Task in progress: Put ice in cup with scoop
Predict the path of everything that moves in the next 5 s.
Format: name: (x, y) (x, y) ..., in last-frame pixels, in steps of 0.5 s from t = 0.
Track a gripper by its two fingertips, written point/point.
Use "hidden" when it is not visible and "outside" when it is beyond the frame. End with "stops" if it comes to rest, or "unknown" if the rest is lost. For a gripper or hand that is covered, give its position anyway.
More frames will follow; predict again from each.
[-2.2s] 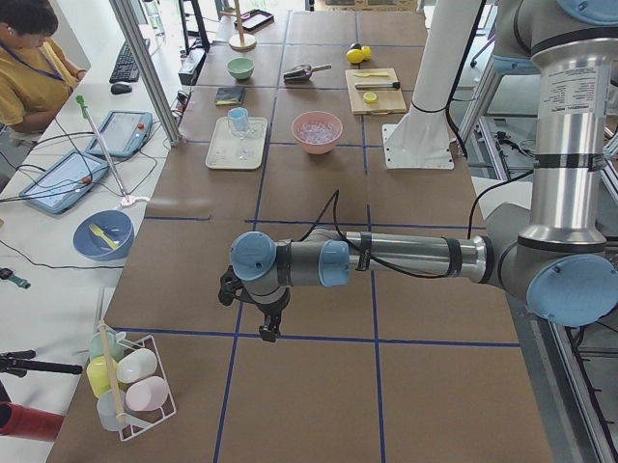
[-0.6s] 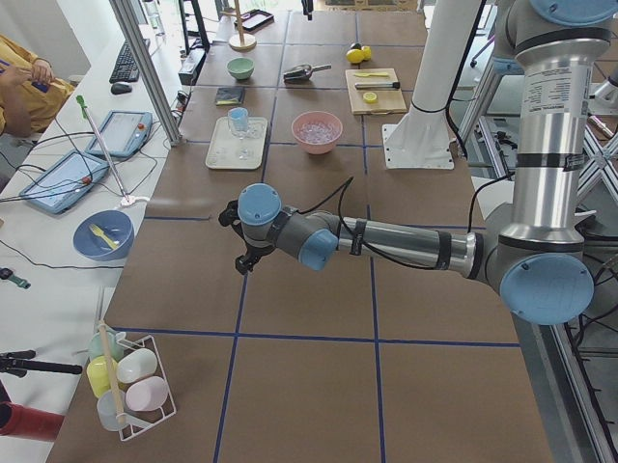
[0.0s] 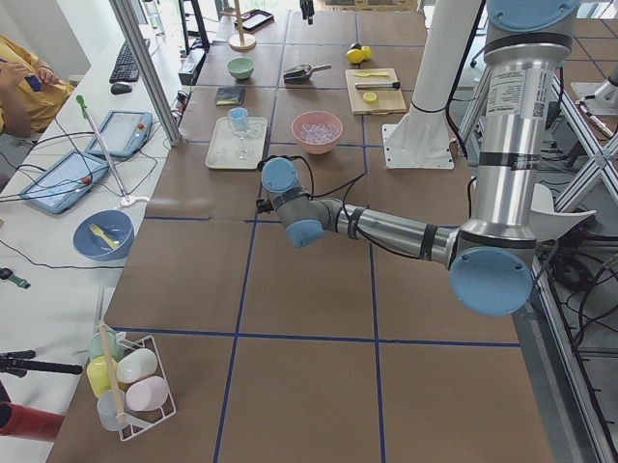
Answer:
robot's left gripper: (269, 209)/(297, 203) (285, 170)/(309, 170) (301, 160)/(324, 160) (308, 158)/(330, 157) stops
robot's right gripper: (314, 23)/(309, 18) (314, 24)/(309, 19) (313, 30)/(309, 26) (319, 43)/(316, 37) (327, 56)/(326, 48) (329, 64)/(327, 55) (327, 70)/(325, 62) (326, 73)/(324, 64) (325, 72)/(324, 67) (325, 68)/(324, 66) (326, 66)/(324, 64)

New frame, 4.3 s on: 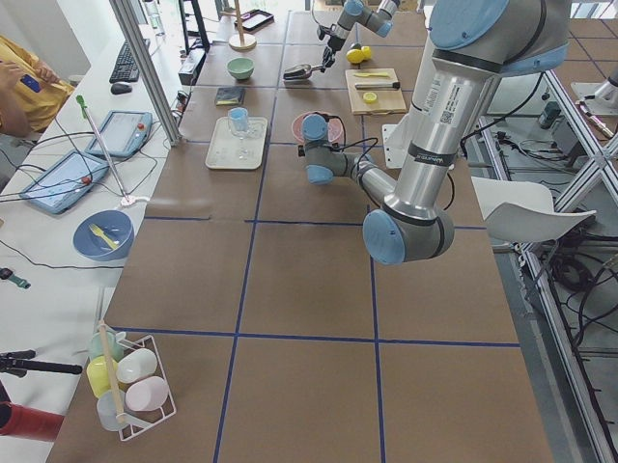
metal scoop: (301, 72) (301, 73) (300, 74) (306, 79) (314, 85) (319, 92) (320, 98) (323, 104) (326, 111) (325, 114) (325, 117)
robot's right gripper: (324, 70)/(324, 68) (326, 66)/(325, 64) (325, 67)/(323, 65) (328, 74)/(325, 71) (335, 74)/(331, 72) (340, 65)/(335, 63) (337, 72)/(332, 70) (338, 79)/(334, 77) (340, 87)/(336, 86) (339, 94)/(334, 93) (338, 98)/(333, 97)

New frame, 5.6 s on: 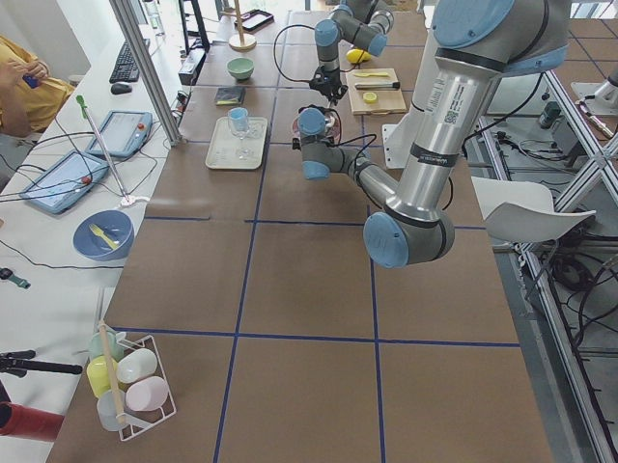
metal scoop: (325, 120) (325, 120) (325, 120) (325, 120) (322, 117) (316, 111) (309, 104) (293, 95) (278, 86) (266, 87) (255, 88)
robot's right gripper: (338, 103)/(334, 102) (338, 105)/(333, 104) (337, 108)/(333, 107) (339, 111)/(335, 110) (339, 109)/(335, 108) (334, 104)/(330, 102) (334, 94)/(330, 92) (324, 78)/(322, 76) (303, 77)/(301, 74) (286, 78)/(283, 76) (282, 76)/(279, 74)

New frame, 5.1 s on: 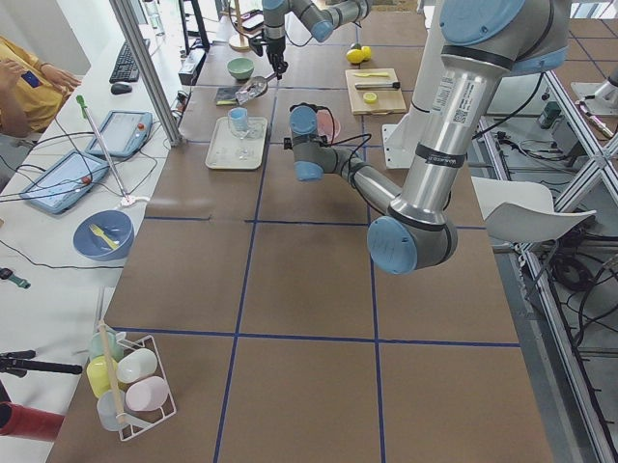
metal scoop: (254, 89) (255, 89) (255, 88) (252, 86) (250, 84) (252, 80) (255, 74) (265, 66) (278, 57) (289, 53) (295, 60)
robot's left gripper: (294, 147)/(318, 147) (295, 147)/(319, 146) (295, 147)/(318, 146) (295, 147)/(318, 147) (295, 147)/(318, 147) (295, 147)/(318, 146) (295, 147)/(318, 146) (294, 147)/(318, 146) (294, 146)/(318, 146) (290, 150)/(314, 149) (275, 156)/(300, 154)
robot's right gripper: (282, 75)/(279, 73) (284, 72)/(281, 69) (281, 70)/(278, 67) (279, 65)/(276, 63) (275, 62)/(272, 60) (273, 60)/(270, 58) (279, 53)/(276, 51) (294, 50)/(291, 47) (309, 47)/(308, 44) (316, 53)/(316, 51) (325, 62)/(325, 60)

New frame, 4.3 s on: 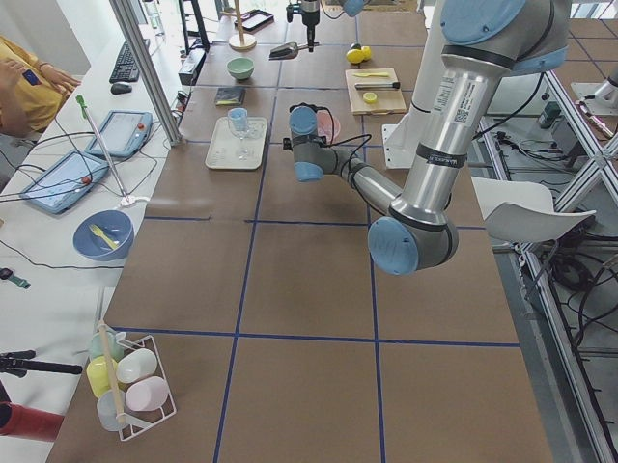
metal scoop: (287, 51) (293, 58) (299, 64) (304, 71) stops
robot's left gripper: (293, 148)/(317, 147) (281, 155)/(305, 154) (260, 171)/(287, 168) (251, 200)/(278, 194) (230, 229)/(256, 219) (248, 249)/(270, 230) (257, 258)/(278, 236) (257, 257)/(278, 236) (257, 261)/(277, 239) (262, 286)/(280, 260) (271, 317)/(283, 285)
robot's right gripper: (314, 50)/(314, 47) (322, 60)/(322, 58) (328, 67)/(328, 65) (330, 71)/(330, 68) (330, 72)/(330, 69) (328, 74)/(328, 71) (328, 76)/(328, 73) (327, 77)/(327, 69) (324, 68)/(324, 58) (316, 43)/(316, 34) (315, 16)/(313, 7)

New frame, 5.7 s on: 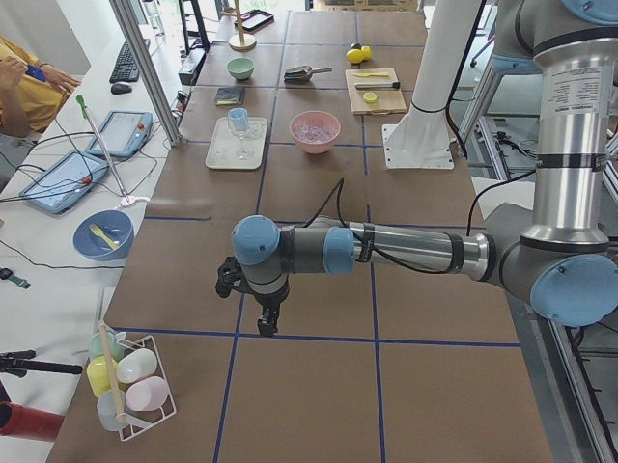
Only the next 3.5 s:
robot's left gripper: (274, 329)/(283, 294) (271, 321)/(282, 288) (271, 323)/(283, 290) (271, 324)/(283, 291) (272, 325)/(284, 291) (278, 330)/(288, 295) (268, 337)/(279, 301) (266, 340)/(278, 304)

